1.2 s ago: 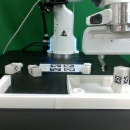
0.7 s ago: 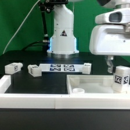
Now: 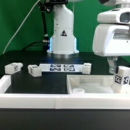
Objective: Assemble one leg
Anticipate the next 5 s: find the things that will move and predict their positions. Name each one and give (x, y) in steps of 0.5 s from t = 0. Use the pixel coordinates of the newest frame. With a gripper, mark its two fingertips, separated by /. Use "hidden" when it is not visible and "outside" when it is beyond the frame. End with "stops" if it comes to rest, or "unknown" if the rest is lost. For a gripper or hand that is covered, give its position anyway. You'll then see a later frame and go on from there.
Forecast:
gripper: (115, 73)/outside (119, 72)/(127, 72) (118, 72)/(128, 72) (117, 72)/(128, 73) (117, 72)/(126, 74) (117, 72)/(126, 74) (111, 71)/outside (110, 72)/outside (111, 73)/outside (115, 73)/(128, 72) (117, 73)/(127, 73)

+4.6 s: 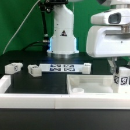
gripper: (117, 73)/(126, 72) (116, 73)/(127, 73) (116, 73)/(127, 74) (117, 72)/(126, 74) (111, 71)/outside (110, 72)/outside (109, 73)/outside (112, 73)/outside (116, 73)/(127, 72) (117, 73)/(126, 73) (116, 72)/(127, 73)

